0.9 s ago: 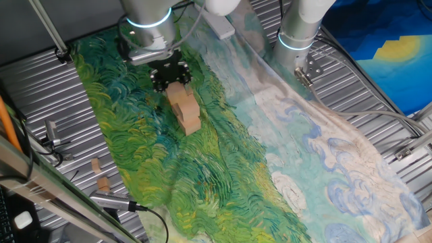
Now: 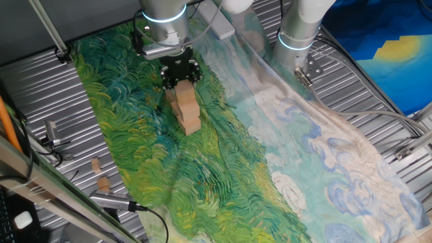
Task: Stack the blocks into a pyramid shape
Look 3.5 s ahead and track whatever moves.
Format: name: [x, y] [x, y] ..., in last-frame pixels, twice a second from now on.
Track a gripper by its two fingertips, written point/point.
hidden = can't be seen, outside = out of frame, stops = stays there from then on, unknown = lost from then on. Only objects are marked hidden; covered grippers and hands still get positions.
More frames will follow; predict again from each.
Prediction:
gripper: [192, 87]/[176, 92] [192, 89]/[176, 93] [193, 89]/[177, 94] [193, 90]/[177, 94] [195, 88]/[172, 95] [189, 90]/[165, 96] [171, 98]/[156, 101] [144, 109]/[140, 110]

